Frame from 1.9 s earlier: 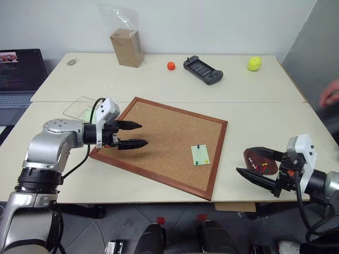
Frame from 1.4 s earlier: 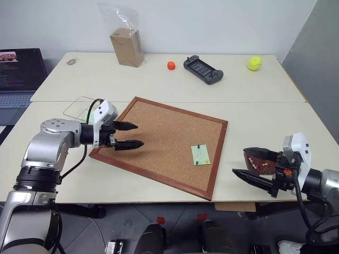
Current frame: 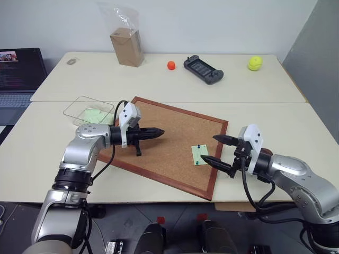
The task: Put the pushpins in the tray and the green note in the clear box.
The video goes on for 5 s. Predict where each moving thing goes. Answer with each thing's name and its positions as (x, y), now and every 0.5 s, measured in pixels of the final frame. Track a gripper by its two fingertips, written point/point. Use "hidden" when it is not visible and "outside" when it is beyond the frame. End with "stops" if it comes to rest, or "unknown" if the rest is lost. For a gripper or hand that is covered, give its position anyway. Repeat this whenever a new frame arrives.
blue pushpin: (199, 147) (198, 147) (198, 147) hidden hidden hidden hidden hidden hidden hidden (257, 157)
left gripper: (164, 131)/(165, 132) (173, 149)/(173, 150) (173, 152)/(173, 153) (173, 152)/(173, 153) (174, 152)/(173, 153) (174, 151)/(174, 152) stops
right gripper: (212, 137)/(200, 156) (201, 134)/(190, 153) (196, 136)/(185, 152) (194, 141)/(190, 147) (193, 144)/(193, 146) (194, 139)/(193, 141) (230, 133)/(229, 135) (255, 144)/(254, 145) (256, 150)/(254, 152) (255, 152)/(251, 153) (268, 142)/(253, 146)

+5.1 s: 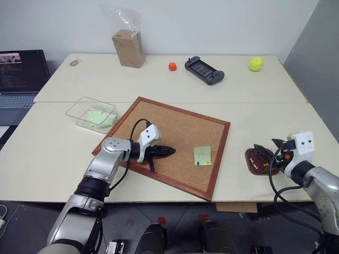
right gripper: (271, 139)/(254, 144) (244, 142)/(231, 151) (215, 149)/(206, 163) (203, 152)/(197, 165) (203, 157)/(202, 161) (203, 156)/(203, 158) (217, 141)/(217, 143) (258, 140)/(256, 141) (267, 147)/(263, 148) (269, 149)/(260, 150) (265, 148)/(255, 152)

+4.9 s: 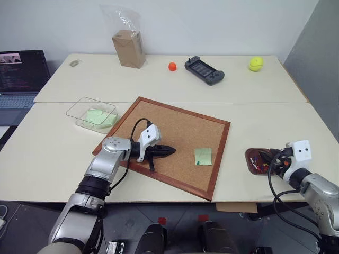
green paper note: (203, 157) (203, 157) (203, 156) (202, 154) (201, 153) (201, 155) (205, 148) (208, 143) (208, 146) (208, 149) (205, 152)
left gripper: (176, 150)/(176, 151) (176, 149)/(176, 151) (176, 149)/(176, 150) (175, 149)/(175, 151) (175, 149)/(174, 151) (175, 150)/(174, 151) (175, 150)/(175, 152) (177, 147)/(178, 151) (184, 139)/(185, 147) (190, 130)/(192, 143) (195, 133)/(197, 147)
right gripper: (270, 149)/(259, 151) (245, 145)/(238, 153) (212, 153)/(207, 164) (200, 155)/(196, 165) (194, 156)/(190, 166) (192, 158)/(190, 163) (191, 152)/(191, 153) (192, 148)/(191, 150) (192, 151)/(192, 153) (193, 154)/(192, 156) (190, 156)/(190, 159)

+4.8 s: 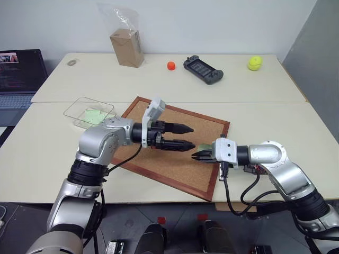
green paper note: (206, 151) (203, 152) (200, 152) (198, 151) (196, 150) (195, 151) (202, 148) (213, 155) (214, 158) (213, 158) (211, 158)
left gripper: (194, 131)/(196, 146) (197, 135)/(199, 148) (198, 140)/(199, 150) (194, 144)/(194, 150) (190, 148)/(190, 150) (194, 144)/(194, 146) (201, 141)/(201, 142) (214, 147)/(214, 149) (217, 151)/(217, 153) stops
right gripper: (192, 155)/(191, 158) (187, 157)/(187, 160) (185, 157)/(186, 159) (187, 151)/(187, 154) (189, 146)/(189, 148) (210, 138)/(209, 140) (238, 137)/(237, 138) (260, 146)/(259, 148) (262, 149)/(260, 151) (258, 150)/(256, 152) (261, 151)/(255, 153)

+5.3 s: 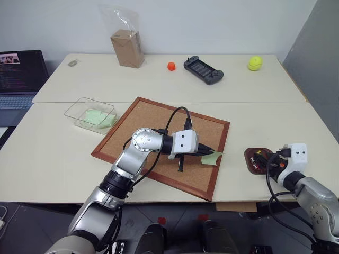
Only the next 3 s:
green paper note: (211, 158) (209, 154) (182, 118) (97, 89) (87, 106) (92, 116) (92, 116)
left gripper: (215, 151)/(214, 153) (212, 146)/(211, 148) (180, 111)/(180, 113) (91, 86)/(93, 87) (76, 99)/(85, 99) (73, 103)/(92, 100) (73, 103)/(94, 101)
right gripper: (264, 152)/(254, 154) (276, 140)/(265, 141) (239, 129)/(230, 138) (211, 119)/(203, 132) (214, 121)/(207, 133) stops

